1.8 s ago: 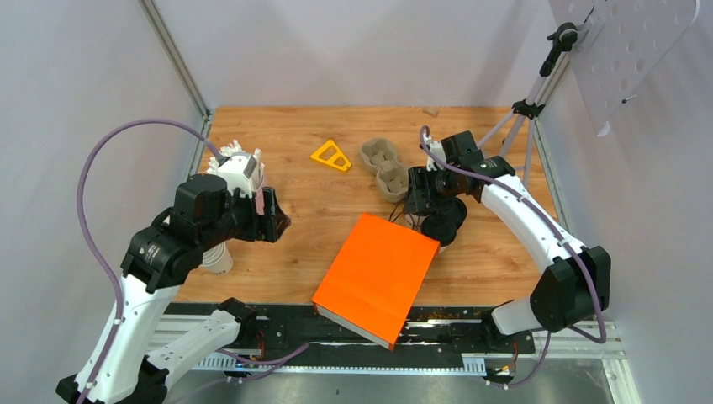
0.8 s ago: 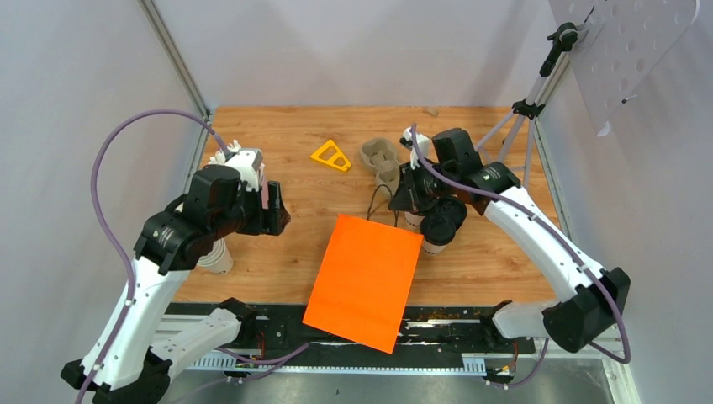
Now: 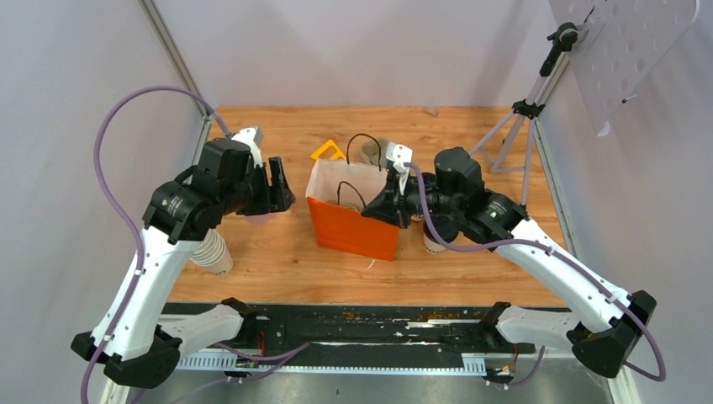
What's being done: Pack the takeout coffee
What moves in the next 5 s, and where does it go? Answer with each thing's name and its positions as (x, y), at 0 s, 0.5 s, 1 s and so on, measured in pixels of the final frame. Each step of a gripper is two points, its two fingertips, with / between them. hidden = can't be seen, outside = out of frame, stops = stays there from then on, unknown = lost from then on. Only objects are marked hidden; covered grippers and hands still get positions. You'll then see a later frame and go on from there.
orange paper bag: (354, 210) (353, 233) (351, 233) (345, 234) (336, 235) stops
brown pulp cup carrier: (354, 220) (358, 239) (356, 240) (349, 242) (340, 243) stops
robot's left gripper: (266, 201)/(293, 198) (287, 190)/(310, 187) (309, 192)/(319, 193) (308, 202)/(308, 202) (293, 217)/(306, 218) (280, 216)/(300, 217) (273, 223)/(293, 224) stops
robot's right gripper: (361, 212)/(362, 211) (357, 227)/(357, 226) (359, 231)/(360, 227) (369, 216)/(388, 195) (400, 195)/(433, 191) (427, 185)/(459, 186) (425, 172)/(443, 171) (429, 184)/(444, 182) (420, 196)/(435, 194) (408, 193)/(437, 186) (407, 199)/(436, 188)

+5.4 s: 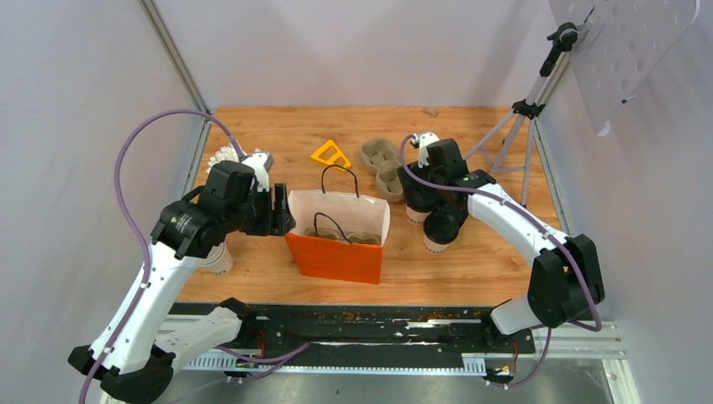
white coffee cup with black lid: (419, 203) (419, 203) (419, 203) (419, 203) (419, 202) (424, 195) (414, 172) (379, 178) (357, 191) (342, 213) (341, 216)
robot's left gripper: (270, 222)/(294, 223) (270, 222)/(294, 223) (270, 222)/(294, 223) (270, 222)/(295, 223) (270, 222)/(294, 223) (266, 216)/(291, 216) (274, 202)/(296, 202) (278, 199)/(298, 199) (289, 197)/(304, 197) (284, 207)/(301, 207) (307, 212)/(307, 212)
robot's right gripper: (405, 195)/(434, 184) (407, 198)/(434, 187) (407, 198)/(434, 187) (408, 198)/(433, 188) (409, 198)/(433, 188) (414, 190)/(439, 180) (415, 163)/(443, 150) (385, 176)/(409, 156) (359, 187)/(378, 162) (343, 216)/(357, 189) (339, 221)/(352, 192)

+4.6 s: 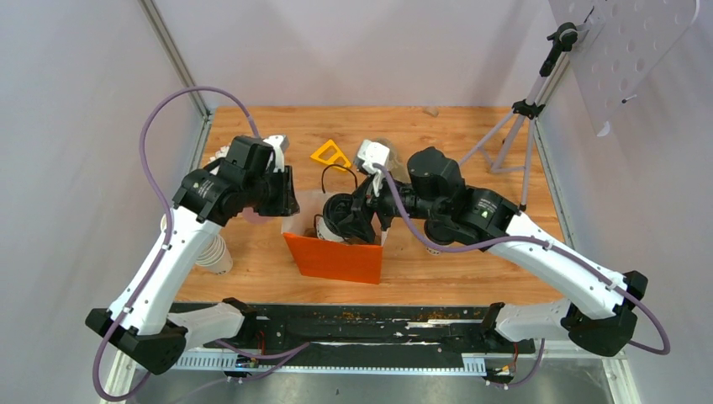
orange paper bag: (336, 235) (347, 238) (346, 244) (340, 255) (344, 255) (351, 258) stops
white coffee cup with black lid: (338, 219) (341, 220) (340, 234) hidden hidden hidden hidden hidden (336, 244) stops
brown pulp cup carrier: (340, 243) (351, 246) (353, 249) hidden hidden hidden hidden hidden hidden hidden hidden
robot's left gripper: (288, 209)/(298, 209) (310, 212)/(310, 212) (293, 223)/(312, 224) (291, 246)/(301, 248) (302, 238)/(302, 238) (305, 246)/(305, 246) (308, 252)/(308, 252) stops
robot's right gripper: (339, 223)/(352, 194) (341, 226)/(353, 196) (342, 261)/(347, 228) (344, 275)/(349, 242) (337, 269)/(341, 237) (347, 277)/(347, 246) (345, 277)/(343, 246) (340, 270)/(337, 241) (337, 263)/(334, 234) stops

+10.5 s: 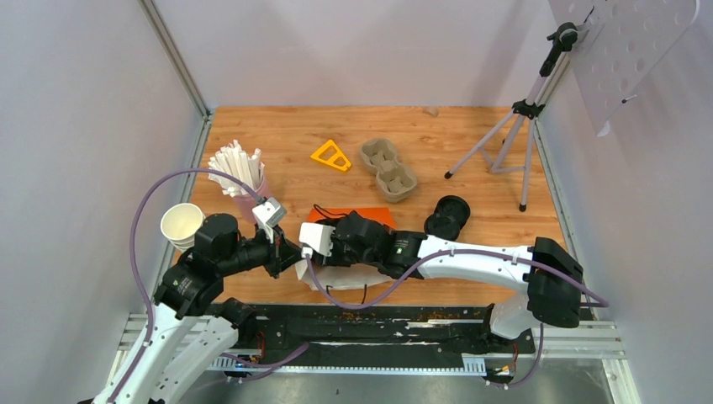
orange paper bag: (349, 248) (350, 241) (351, 240) (351, 239) (350, 237) (352, 232) (355, 224) (356, 224) (353, 233) (349, 232) (348, 229)
robot's left gripper: (308, 253)/(308, 253) (307, 252)/(307, 252) (307, 252)/(307, 252) (308, 252)/(308, 252) (308, 251)/(308, 251) (310, 244)/(310, 244) (310, 244)/(310, 244) (312, 237)/(312, 237) (309, 236)/(309, 236) (302, 231)/(302, 231) (302, 229)/(302, 229)
robot's right gripper: (328, 251)/(330, 235) (334, 251)/(339, 229) (327, 246)/(330, 234) (323, 241)/(326, 231) (322, 240)/(326, 228) (331, 244)/(339, 223) (336, 227)/(352, 203) (350, 213)/(373, 188) (331, 226)/(352, 203) (324, 227)/(345, 203) (329, 240)/(346, 221)

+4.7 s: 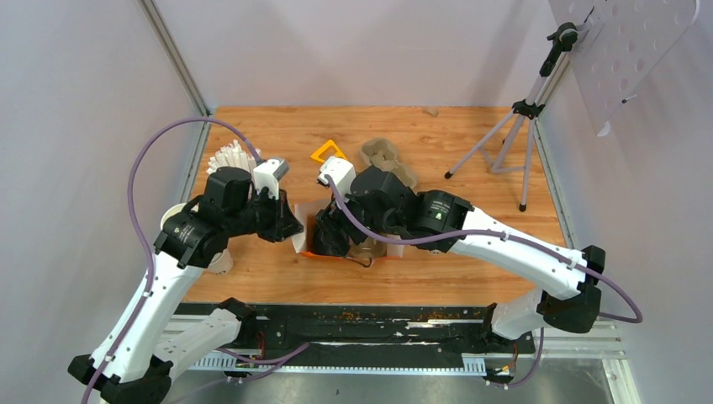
robot's left gripper: (302, 228)/(302, 228) (302, 229)/(302, 229) (300, 226)/(300, 226) (297, 223)/(300, 223) (287, 217)/(302, 221) (281, 216)/(299, 221) (281, 216)/(298, 220) (280, 216)/(298, 220) (280, 216)/(297, 220) (270, 209)/(289, 214) (262, 208)/(282, 211)
robot's right gripper: (324, 236)/(343, 213) (328, 240)/(345, 221) (348, 198)/(376, 179) (412, 189)/(450, 184) (426, 212)/(459, 211) (429, 222)/(459, 221) (428, 225)/(457, 224) stops

